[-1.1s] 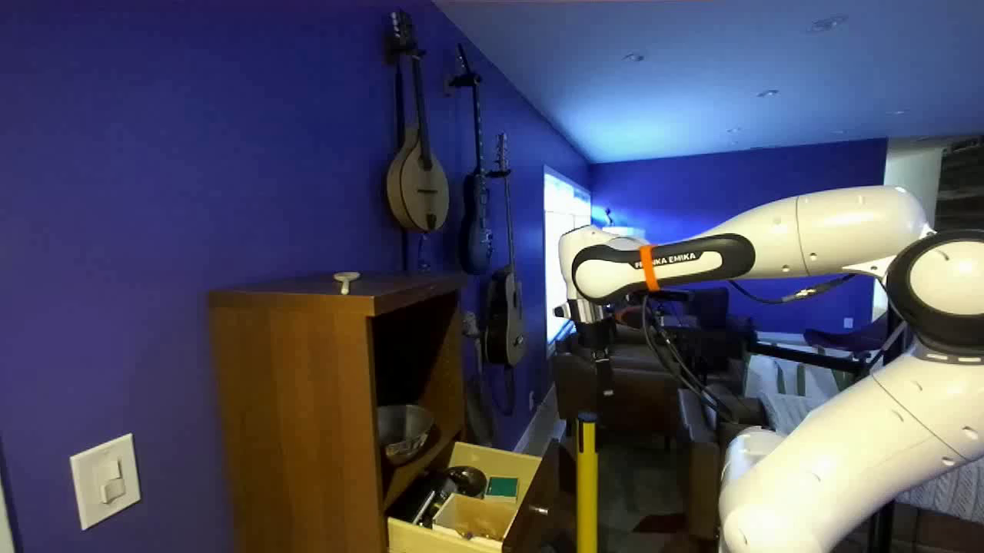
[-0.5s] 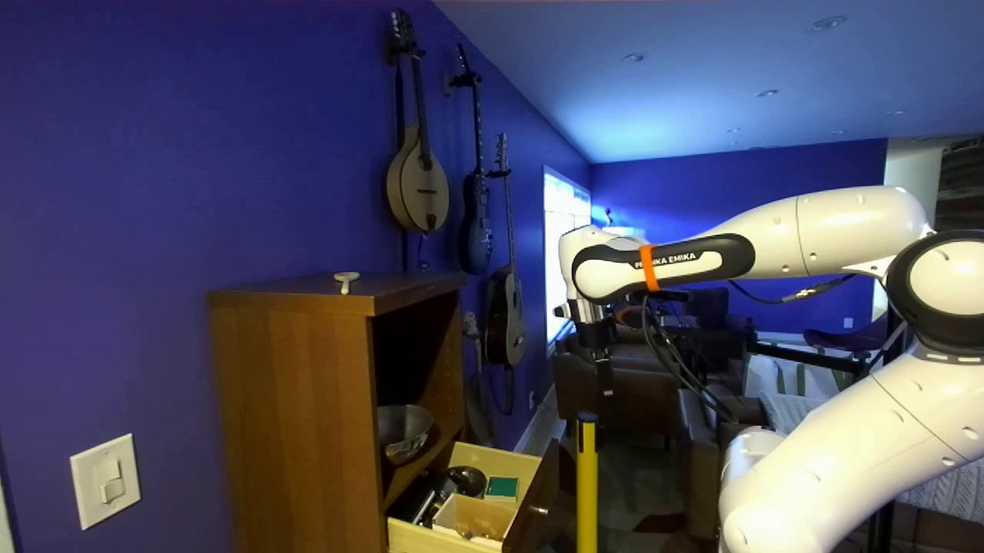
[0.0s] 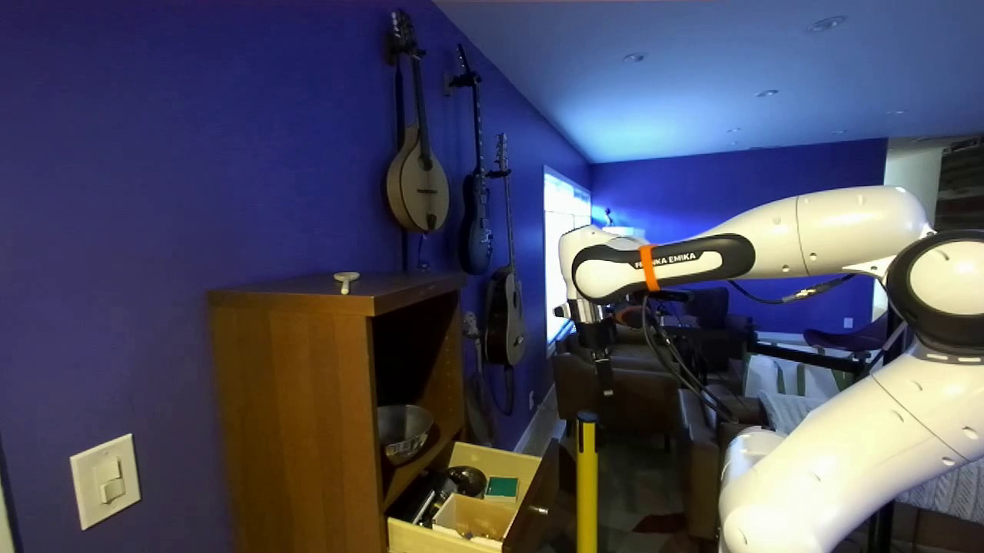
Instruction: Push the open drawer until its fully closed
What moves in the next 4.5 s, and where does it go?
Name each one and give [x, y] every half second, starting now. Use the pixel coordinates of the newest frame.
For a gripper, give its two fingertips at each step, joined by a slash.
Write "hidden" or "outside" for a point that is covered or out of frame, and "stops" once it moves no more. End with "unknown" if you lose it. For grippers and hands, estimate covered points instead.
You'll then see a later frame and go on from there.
wooden drawer with dark front: [470, 507] [470, 507] [470, 507] [470, 507] [470, 507] [470, 507] [467, 507] [450, 505] [416, 503] [391, 500]
gripper: [607, 386]/[611, 404] [617, 424]/[620, 443] [627, 460]/[615, 481] [594, 467]/[580, 488] [562, 470]/[550, 491] [560, 481]/[545, 504] [557, 496]/[540, 520] [534, 493]/[514, 515] [475, 508]/[455, 537] [448, 528]/outside

